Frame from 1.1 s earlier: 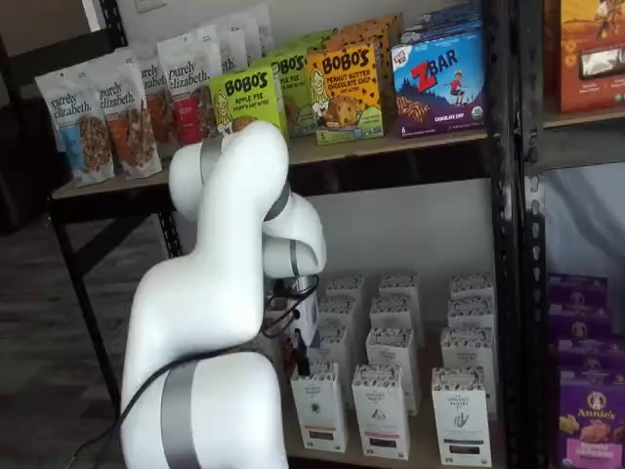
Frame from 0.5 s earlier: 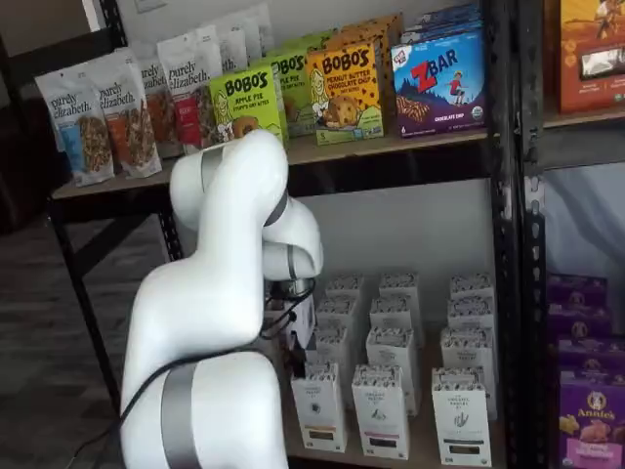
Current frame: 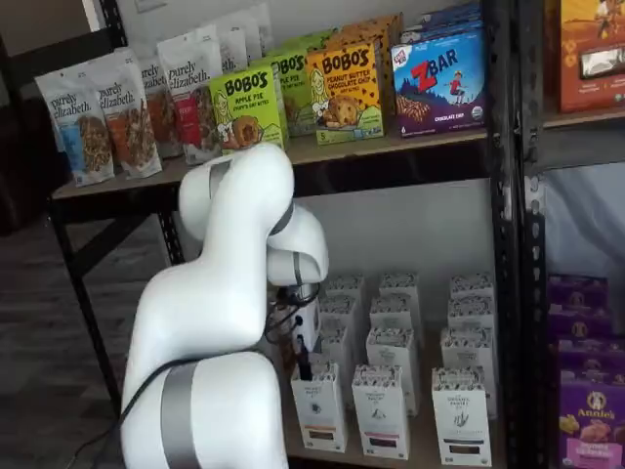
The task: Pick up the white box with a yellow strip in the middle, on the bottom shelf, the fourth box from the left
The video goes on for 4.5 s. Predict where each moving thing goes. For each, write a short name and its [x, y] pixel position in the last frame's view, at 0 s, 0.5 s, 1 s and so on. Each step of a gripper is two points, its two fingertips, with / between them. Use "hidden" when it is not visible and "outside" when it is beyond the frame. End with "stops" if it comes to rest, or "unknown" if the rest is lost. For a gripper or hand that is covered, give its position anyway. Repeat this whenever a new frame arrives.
white box with yellow strip: [319, 407] [319, 407] [319, 407] [319, 407] [319, 407] [319, 408] [315, 411] [310, 415] [306, 418] [301, 420]
robot gripper: [307, 379]/[313, 360] [311, 385]/[317, 364] [312, 391]/[318, 371] [311, 396]/[317, 378] [311, 400]/[316, 385] [310, 402]/[315, 389] [305, 405]/[310, 391] [300, 408]/[305, 393] [294, 410]/[300, 396] [287, 412]/[294, 397]

